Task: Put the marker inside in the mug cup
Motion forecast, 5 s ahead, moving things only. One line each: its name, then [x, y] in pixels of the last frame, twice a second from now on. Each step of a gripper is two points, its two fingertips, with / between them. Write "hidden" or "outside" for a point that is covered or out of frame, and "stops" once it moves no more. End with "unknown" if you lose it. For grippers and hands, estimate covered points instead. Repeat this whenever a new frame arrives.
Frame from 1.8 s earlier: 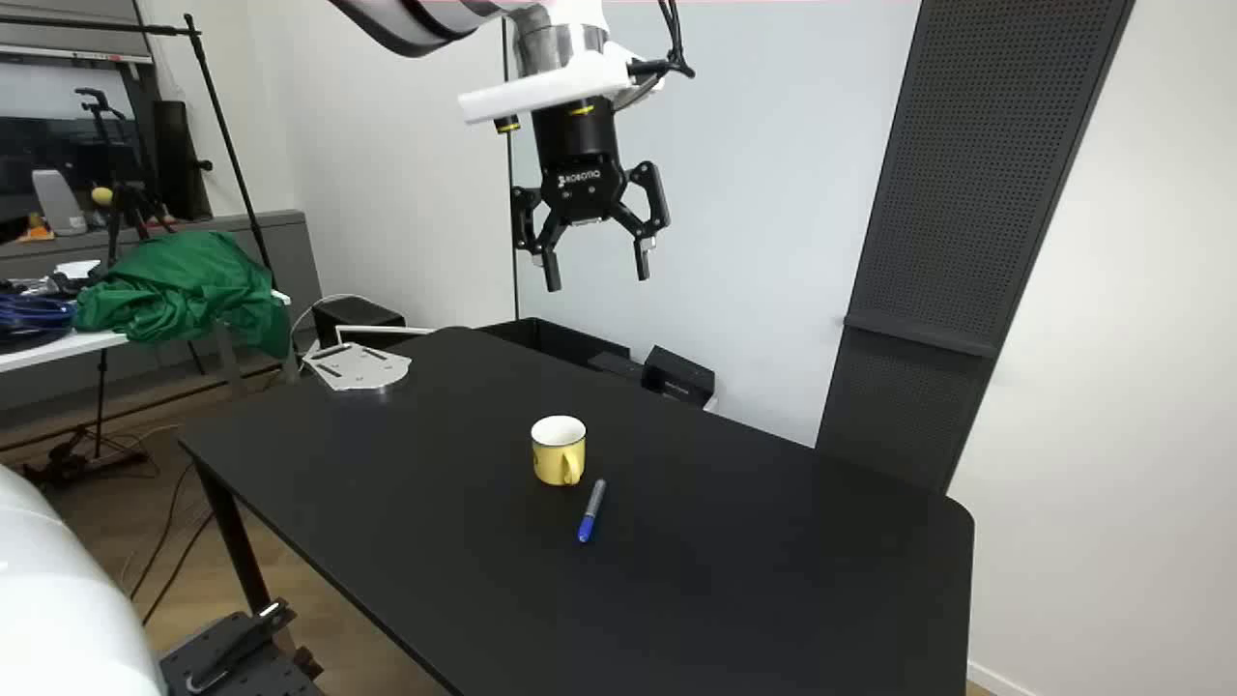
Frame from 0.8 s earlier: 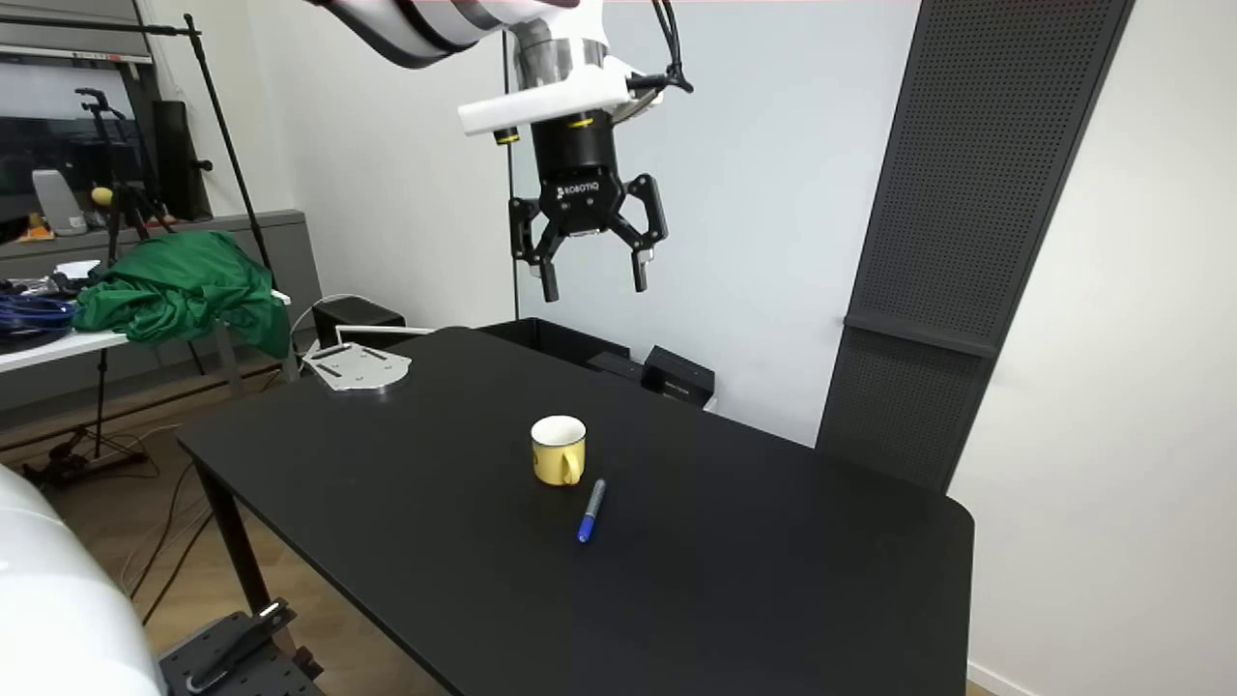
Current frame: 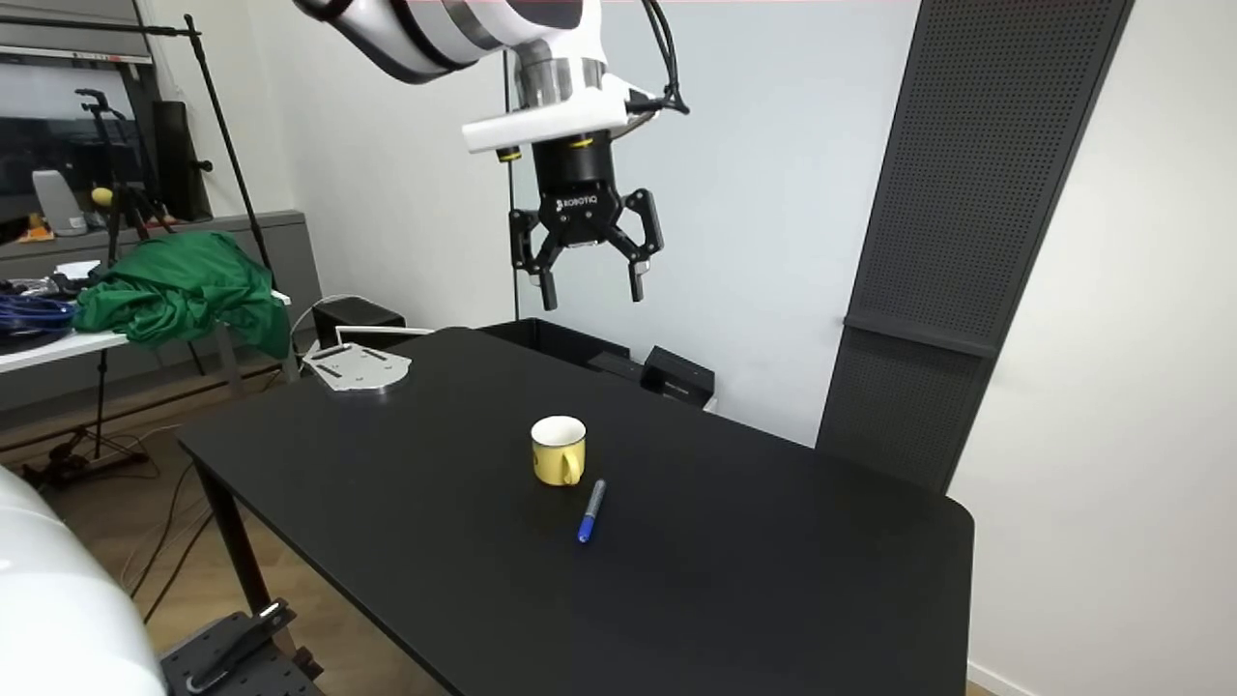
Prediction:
gripper: [636, 299]/[557, 307] [644, 308]/[571, 316] [629, 364]/[566, 368] [612, 404]/[552, 404] [620, 399]/[560, 402] [620, 444]/[561, 438] [618, 476]/[561, 468] [630, 497]/[573, 492] [626, 498]/[571, 493] [623, 502]/[571, 495] [613, 512]/[584, 507]

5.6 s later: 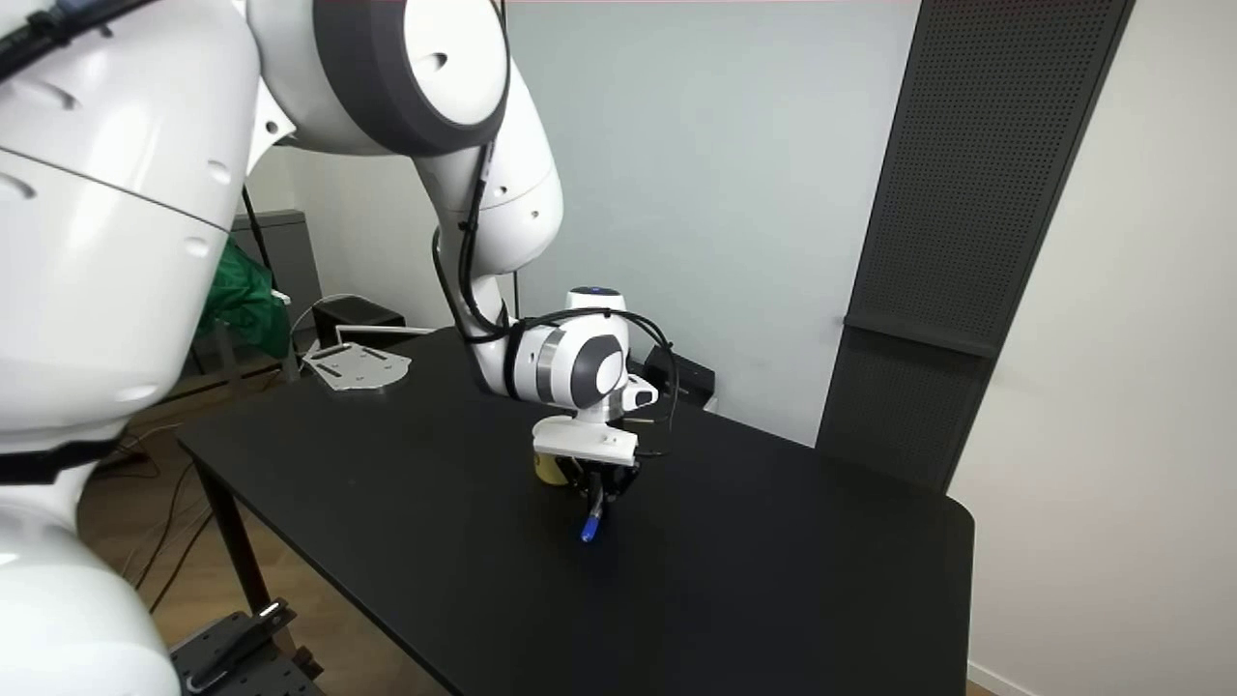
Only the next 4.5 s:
grey marker with blue cap: [595, 510] [594, 469] [585, 424] [563, 391] [549, 397] [550, 408] [552, 420] [555, 432] [555, 432] [556, 442]
gripper: [605, 509]/[594, 507] [606, 481]/[594, 479] [595, 425]/[582, 423] [567, 397]/[554, 396] [552, 405]/[539, 403] [554, 415]/[541, 413] [554, 426]/[541, 424] [560, 440]/[547, 438] stops

